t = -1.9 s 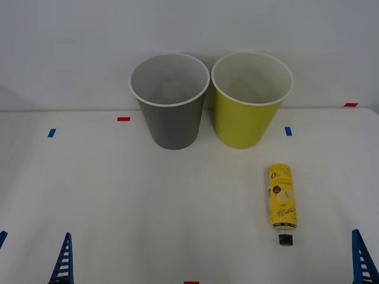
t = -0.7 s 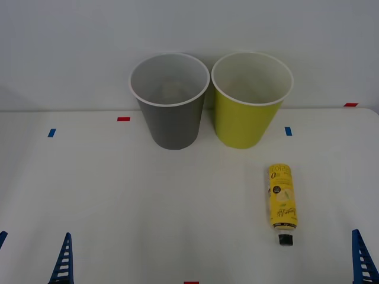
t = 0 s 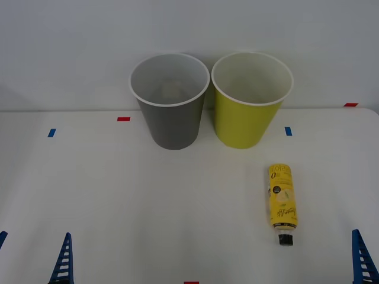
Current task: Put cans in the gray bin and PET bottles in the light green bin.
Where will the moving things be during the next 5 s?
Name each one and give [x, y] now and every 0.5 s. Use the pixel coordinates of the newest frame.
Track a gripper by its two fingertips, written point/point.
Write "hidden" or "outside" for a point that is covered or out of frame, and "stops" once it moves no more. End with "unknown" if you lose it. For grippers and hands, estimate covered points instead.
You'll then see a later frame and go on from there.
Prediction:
robot's right gripper: [359, 233]/outside [359, 233]/outside [358, 237]/outside [328, 221]/[372, 224] [306, 196]/[342, 195] [300, 187]/[332, 192] [284, 184]/[315, 189] [269, 168]/[297, 173] [271, 172]/[299, 178] [270, 175]/[296, 180] [269, 177]/[294, 182]

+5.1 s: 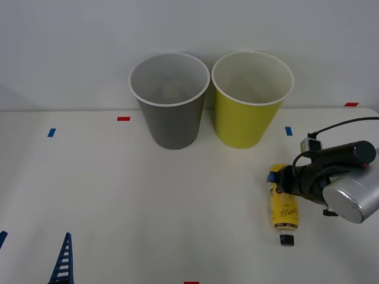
yellow-labeled PET bottle: [284, 202] [283, 202] [285, 201] [286, 192] [293, 170] [306, 144] [315, 95] [309, 56] [297, 31] [284, 18] [271, 33]
robot's right gripper: [268, 178]/[294, 184] [265, 183]/[290, 188] [276, 183]/[282, 184] [276, 176]/[282, 177] [279, 150]/[286, 151] [301, 116]/[309, 118] [311, 73]/[320, 75] [308, 12]/[318, 13] outside outside outside

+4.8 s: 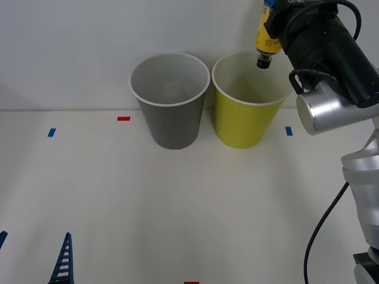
yellow-labeled PET bottle: [278, 12] [260, 63] [257, 79] [255, 91] [255, 97] stops
robot's right gripper: outside outside outside outside [291, 36]/[340, 32] [309, 77]/[361, 70] [321, 119]/[374, 112] [334, 155]/outside [336, 187]/outside [334, 218]/outside [330, 226]/outside

